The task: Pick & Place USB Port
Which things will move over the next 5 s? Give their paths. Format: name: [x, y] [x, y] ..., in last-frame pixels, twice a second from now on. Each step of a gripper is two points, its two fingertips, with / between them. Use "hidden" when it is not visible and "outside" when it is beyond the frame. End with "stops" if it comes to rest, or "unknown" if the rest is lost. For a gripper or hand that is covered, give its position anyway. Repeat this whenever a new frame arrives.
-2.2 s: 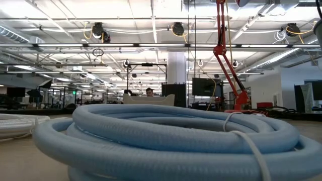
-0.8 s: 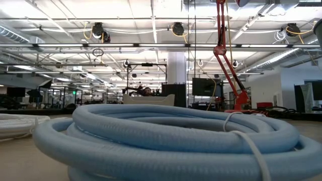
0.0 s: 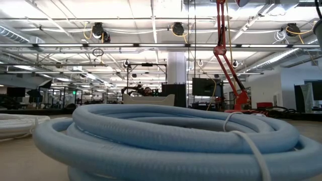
dark green plastic basket: [319, 43] [319, 43] [319, 43] [319, 43] [319, 43] [319, 43] [319, 43] [308, 44] [300, 52] [299, 65] [298, 77]

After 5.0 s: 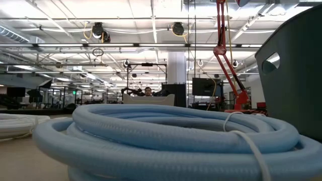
robot's right gripper: outside outside outside outside outside/[314, 2] [232, 11]/[232, 11] [245, 66]/[245, 66] [275, 79]/[275, 79] [304, 75]/[304, 75] outside outside

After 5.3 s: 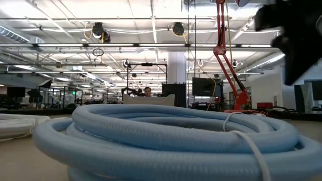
dark green plastic basket: [320, 33] [320, 33] [320, 33] [320, 33] hidden [312, 66] stops
robot's left gripper: outside outside outside outside outside outside outside outside [106, 66]/[108, 61] [106, 105]/[101, 103] [122, 98]/[119, 97]
robot's right gripper: [287, 79]/[287, 79] [319, 1]/[319, 1] outside outside outside outside [276, 46]/[276, 46] [260, 28]/[260, 28] [221, 34]/[221, 34] [222, 17]/[222, 17] [225, 6]/[225, 6]

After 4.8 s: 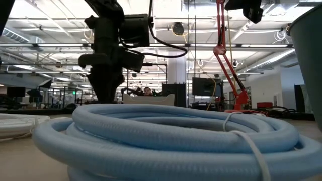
small white USB cable: hidden hidden hidden [125, 100] [135, 92] [144, 84] [149, 95] hidden hidden hidden hidden
robot's left gripper: [106, 109]/[102, 109] [121, 108]/[119, 108] [113, 120]/[110, 119] [136, 87]/[136, 87] [141, 65]/[141, 65] [147, 74]/[147, 74] [150, 97]/[150, 96] [148, 98]/[150, 97] [161, 71]/[164, 69] [181, 26]/[184, 18] outside
robot's right gripper: [225, 6]/[225, 6] [223, 6]/[223, 6] [220, 1]/[220, 1] [220, 1]/[220, 1] [220, 1]/[220, 1] [217, 2]/[217, 2] [216, 9]/[216, 9] [215, 16]/[215, 16] [217, 14]/[217, 14] [223, 12]/[223, 12] [253, 20]/[250, 27]

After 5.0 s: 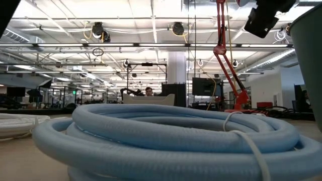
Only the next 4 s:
bundled white USB cable: [258, 116] [258, 116] [258, 116] [258, 116] [252, 113] [221, 99] [190, 85] [175, 64] [161, 60]
robot's right gripper: [253, 20]/[250, 27] [274, 67]/[257, 74] [262, 95]/[250, 96] [267, 110]/[256, 110] [270, 115]/[261, 115] [243, 111]/[241, 111] [206, 90]/[206, 91] [178, 56]/[178, 57] [169, 56]/[169, 57]

